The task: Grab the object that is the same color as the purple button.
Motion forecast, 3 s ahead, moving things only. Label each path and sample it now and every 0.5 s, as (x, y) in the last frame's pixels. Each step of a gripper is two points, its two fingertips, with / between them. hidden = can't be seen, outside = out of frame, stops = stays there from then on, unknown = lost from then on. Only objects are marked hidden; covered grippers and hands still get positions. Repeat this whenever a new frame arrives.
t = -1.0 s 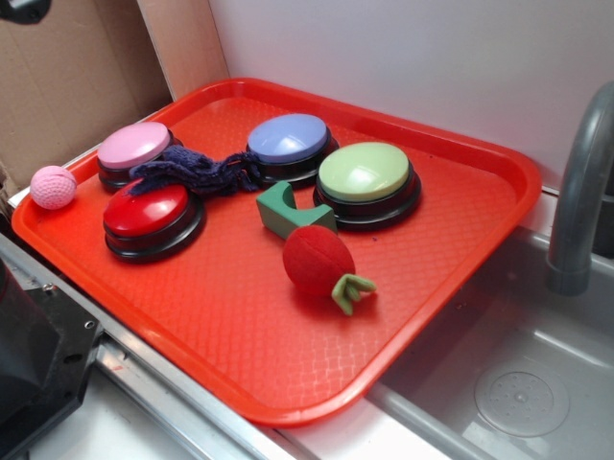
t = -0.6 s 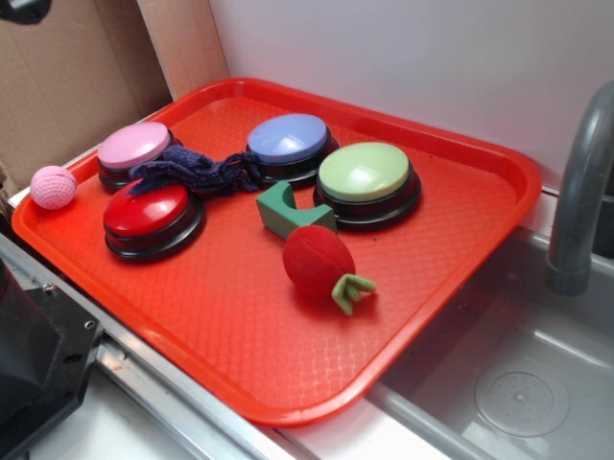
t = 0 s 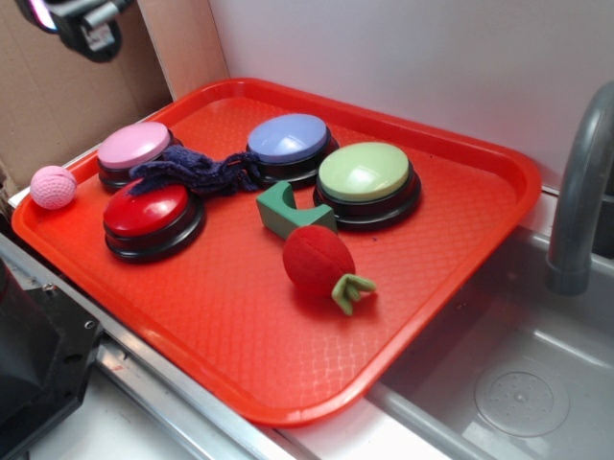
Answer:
dark purple knitted cloth: (196, 172) (196, 172) (196, 172) (195, 173) (194, 167) (192, 145) (190, 124)
robot's right gripper: (62, 32)/(102, 53) (115, 88)/(154, 114) (153, 138)/(191, 163) (171, 163)/(209, 189) (179, 171)/(213, 196) (180, 171)/(202, 187) (181, 140)/(198, 151)

